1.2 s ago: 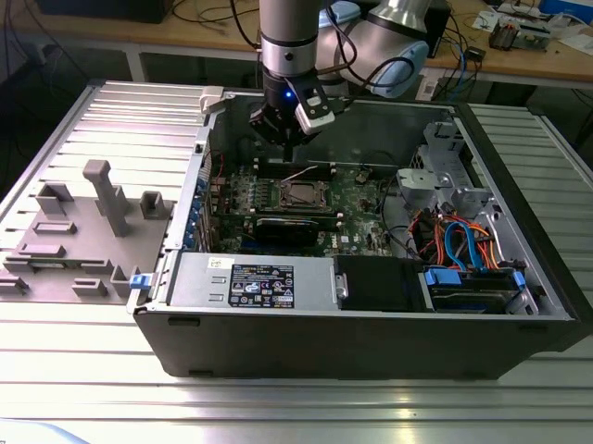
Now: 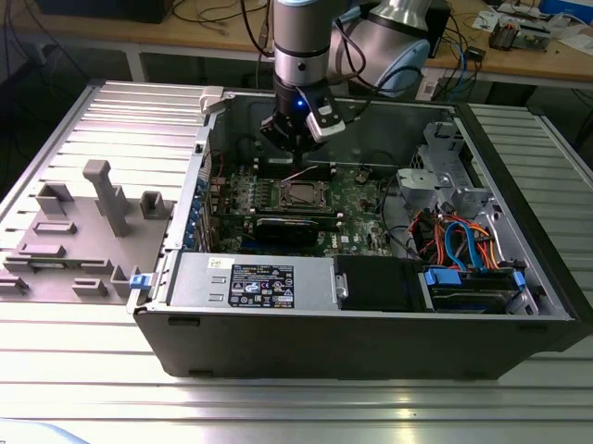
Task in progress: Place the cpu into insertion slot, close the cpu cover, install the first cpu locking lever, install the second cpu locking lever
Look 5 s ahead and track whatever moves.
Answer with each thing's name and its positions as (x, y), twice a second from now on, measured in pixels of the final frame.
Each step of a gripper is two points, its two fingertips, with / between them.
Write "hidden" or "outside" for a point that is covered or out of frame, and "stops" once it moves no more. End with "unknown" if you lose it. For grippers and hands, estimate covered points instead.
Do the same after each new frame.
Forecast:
gripper: (297, 165)/(297, 165) (300, 167)/(300, 167) (302, 168)/(302, 168) (306, 170)/(306, 170) (309, 172)/(309, 172) (309, 174)/(309, 174) stops

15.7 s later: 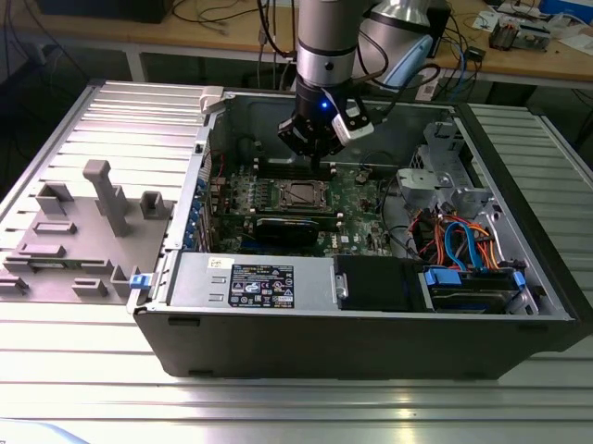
gripper: (314, 170)/(314, 170) (314, 172)/(314, 172) (314, 175)/(314, 175) (314, 176)/(314, 176) (314, 177)/(314, 177) (314, 178)/(314, 178) (314, 180)/(314, 180) (314, 180)/(314, 180) (314, 180)/(314, 180) (314, 181)/(314, 181) (314, 185)/(314, 185)

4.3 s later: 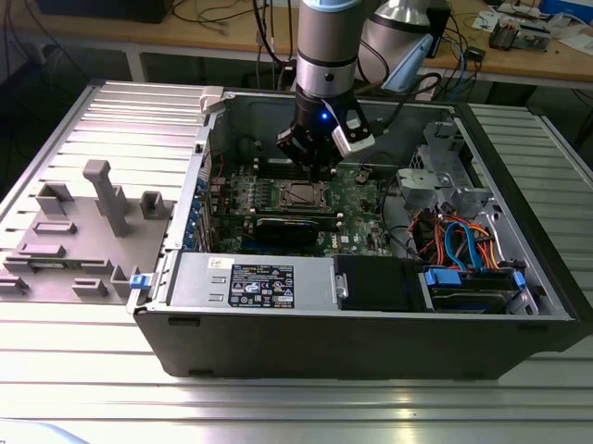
gripper: (314, 180)/(314, 180) (314, 184)/(314, 184) (314, 185)/(314, 185) (314, 185)/(314, 185) (314, 185)/(314, 185) (312, 185)/(312, 185) (312, 191)/(311, 191) (305, 195)/(305, 195) (303, 197)/(303, 197) (293, 200)/(293, 200) (290, 202)/(289, 202)

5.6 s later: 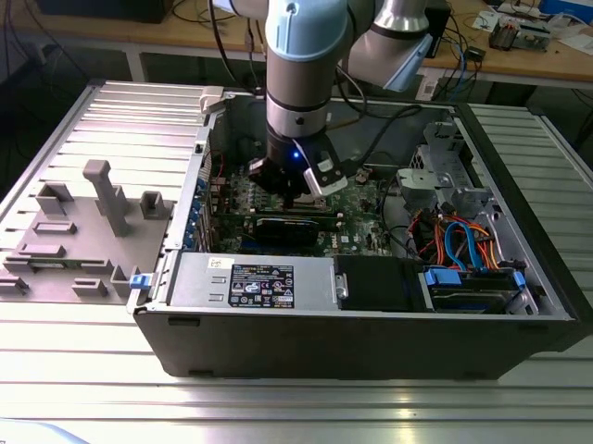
gripper: (288, 206)/(288, 206) (286, 207)/(286, 207) (284, 208)/(284, 208) (281, 209)/(281, 209) (281, 210)/(280, 210) (278, 209)/(278, 209) stops

